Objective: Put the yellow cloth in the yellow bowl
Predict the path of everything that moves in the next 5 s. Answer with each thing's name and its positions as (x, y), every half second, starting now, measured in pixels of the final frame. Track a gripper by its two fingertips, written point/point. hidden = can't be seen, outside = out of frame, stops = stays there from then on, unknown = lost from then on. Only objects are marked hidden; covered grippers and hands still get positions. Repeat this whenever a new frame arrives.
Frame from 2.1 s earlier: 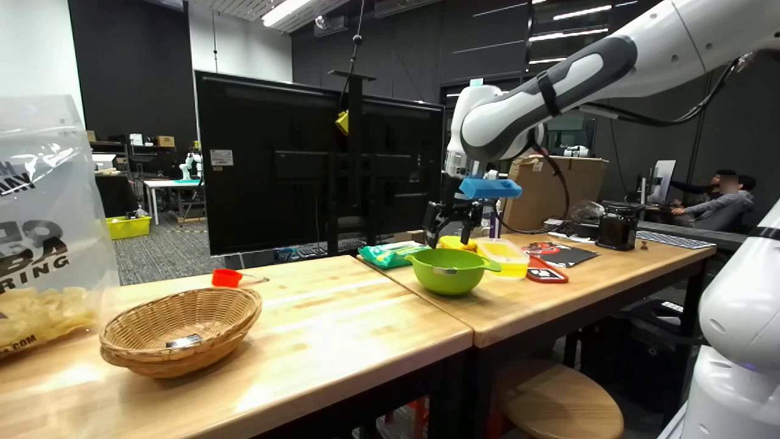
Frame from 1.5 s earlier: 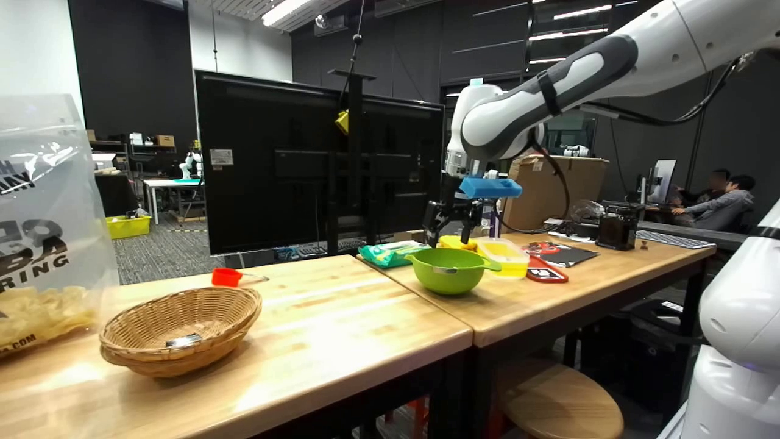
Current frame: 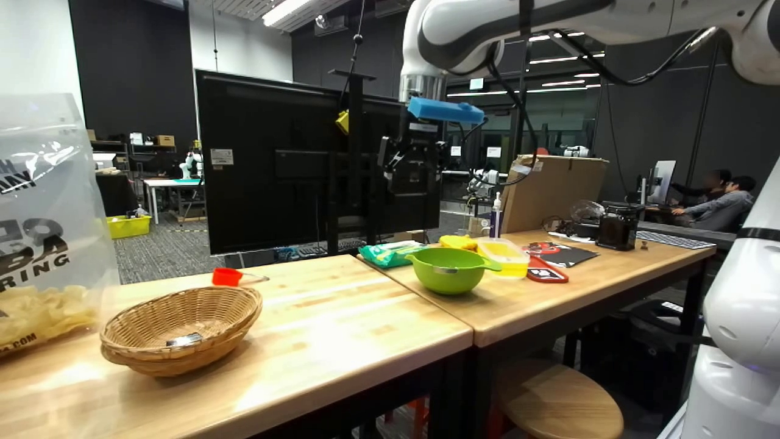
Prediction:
gripper: (427, 191)/(391, 191) (425, 192)/(388, 191) (423, 191)/(386, 190) (423, 191)/(386, 190) (423, 191)/(386, 190) (423, 192)/(387, 191) (417, 191)/(378, 189) (403, 185)/(364, 183) (403, 186)/(364, 184) (386, 206)/(346, 205) (372, 214)/(332, 215)

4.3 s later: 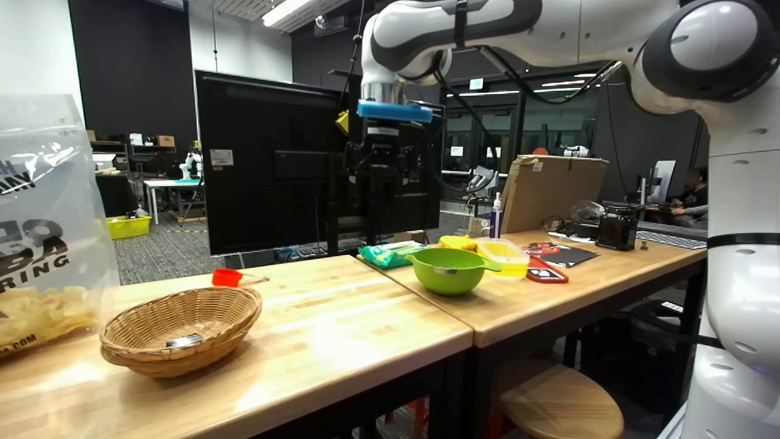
gripper: (396, 195)/(357, 194) (375, 214)/(335, 214) (370, 214)/(330, 214) (355, 206)/(312, 205) (353, 206)/(310, 205) (353, 206)/(310, 205) (353, 206)/(310, 205) (354, 206)/(310, 205) (354, 206)/(310, 205) (354, 206)/(311, 206) (364, 204)/(324, 203)

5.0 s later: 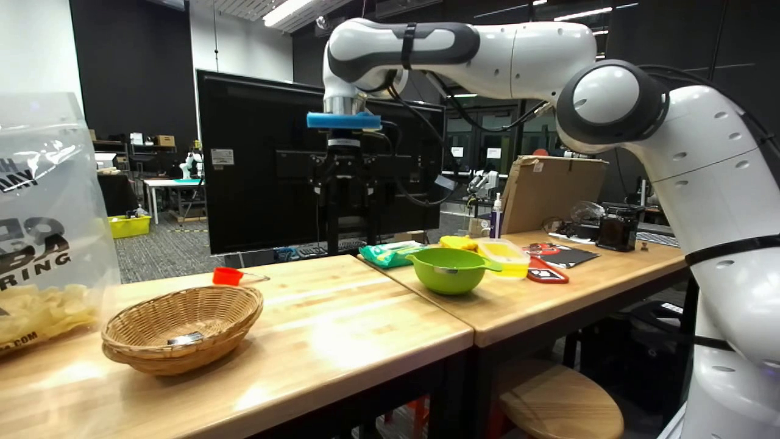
gripper: (364, 204)/(324, 203) (392, 193)/(358, 191) (413, 183)/(380, 181) (416, 188)/(384, 186) (445, 194)/(415, 194) (469, 196)/(440, 196) (467, 199)/(438, 200) (463, 204)/(435, 206) (463, 206)/(437, 208) (469, 209)/(445, 211) (484, 212)/(463, 214)

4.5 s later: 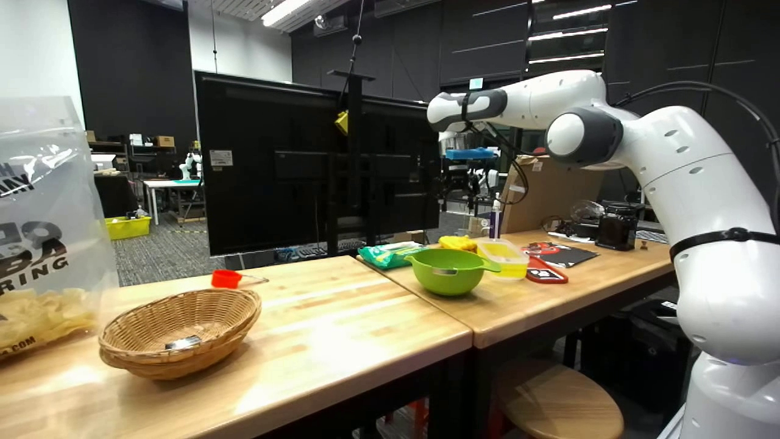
gripper: (470, 209)/(446, 211) (485, 213)/(464, 215) (482, 214)/(461, 217) (462, 222)/(442, 221) (461, 228)/(443, 229) (474, 244)/(457, 247) (474, 248)/(458, 251) (474, 248)/(458, 251) (474, 248)/(458, 251) (470, 250)/(460, 251) (466, 248)/(462, 248)

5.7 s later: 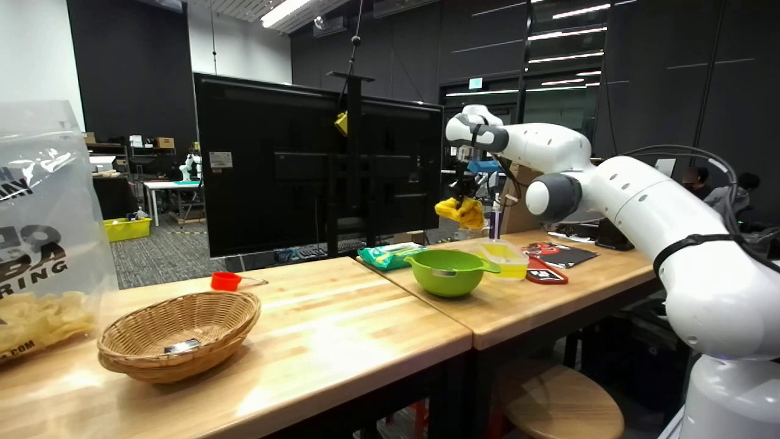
yellow cloth: (462, 213) (473, 196) (477, 189) (478, 188) (482, 188) (483, 189) (480, 193) stops
gripper: (463, 209)/(460, 209) (475, 193)/(471, 193) (478, 185)/(474, 185) (478, 184)/(474, 184) (483, 185)/(479, 184) (484, 183)/(480, 183) (479, 188)/(475, 187) stops

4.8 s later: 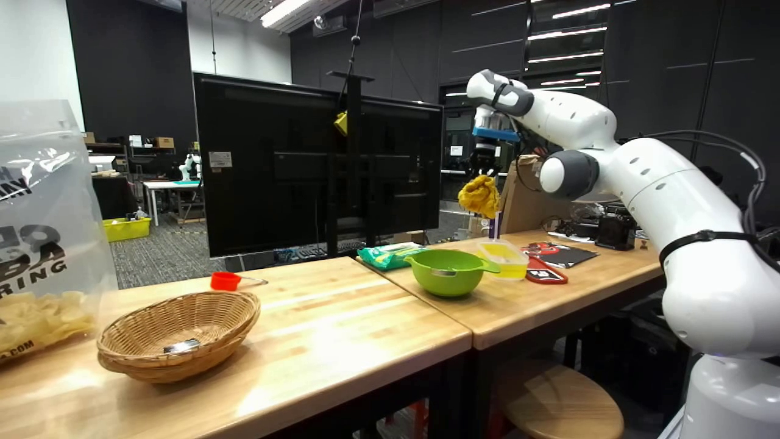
yellow cloth: (480, 195) (486, 199) (499, 209) (507, 221) (509, 232) (510, 243) stops
gripper: (480, 192)/(476, 191) (486, 194)/(481, 194) (500, 205)/(496, 205) (510, 216)/(505, 216) (512, 217)/(507, 217) stops

